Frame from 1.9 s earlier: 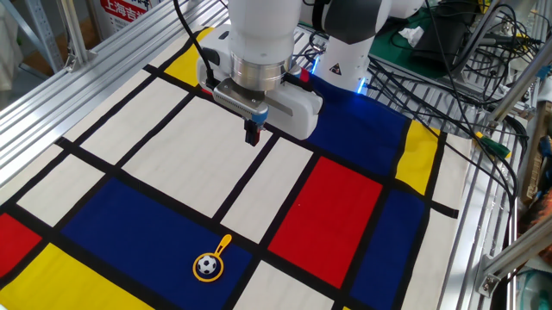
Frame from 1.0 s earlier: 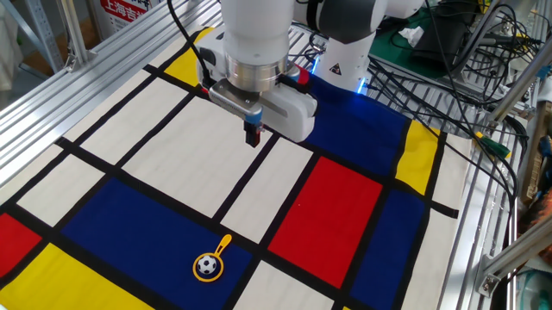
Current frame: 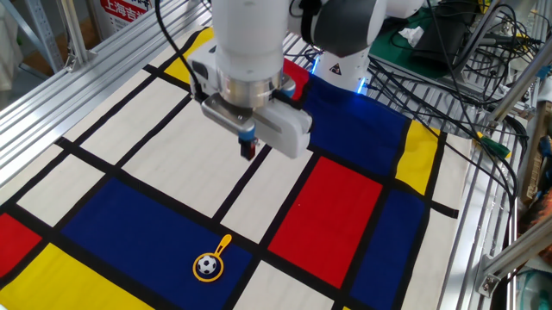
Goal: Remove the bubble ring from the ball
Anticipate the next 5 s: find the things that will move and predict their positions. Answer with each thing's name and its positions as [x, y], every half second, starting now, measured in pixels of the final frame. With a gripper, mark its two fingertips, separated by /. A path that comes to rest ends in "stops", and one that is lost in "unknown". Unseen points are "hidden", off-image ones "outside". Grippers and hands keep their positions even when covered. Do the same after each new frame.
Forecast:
gripper: [247, 155]/[247, 155] [245, 165]/[245, 165] [245, 165]/[245, 165] [245, 166]/[245, 166] [244, 166]/[244, 166] [238, 171]/[238, 171] [236, 188]/[236, 188] [238, 198]/[238, 198] [236, 206]/[236, 206] [235, 214]/[235, 214] [234, 221]/[234, 221]

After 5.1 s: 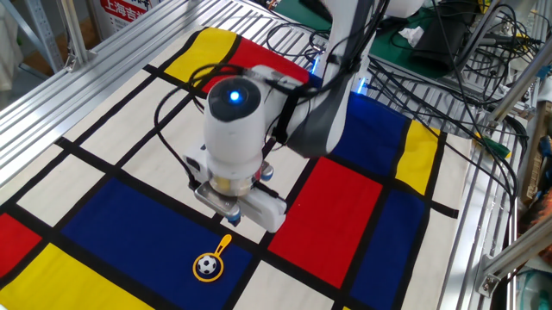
gripper: [234, 222]/[234, 222] [232, 231]/[232, 231] [230, 233]/[230, 233] [225, 239]/[225, 239] [221, 241]/[221, 241] [221, 244]/[221, 244] [221, 244]/[221, 244] [221, 244]/[221, 244] [221, 244]/[221, 244] [211, 237]/[232, 252] [207, 235]/[237, 256]

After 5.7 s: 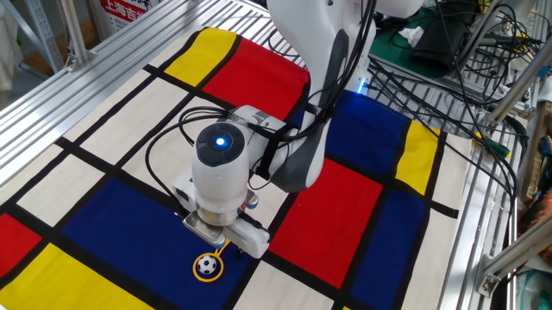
yellow bubble ring: [212, 259] [212, 259] [212, 259] [212, 259] [212, 259] [210, 257] [210, 257] [215, 256] [218, 254] [218, 248] [217, 234]
gripper: [206, 235]/[237, 256] [206, 234]/[237, 256] [206, 235]/[236, 256] [206, 235]/[237, 256] [206, 235]/[237, 256] [206, 235]/[237, 256] [206, 235]/[237, 256] [223, 244]/[225, 245] [229, 242]/[231, 244] [228, 235]/[230, 237] [227, 220]/[230, 221]

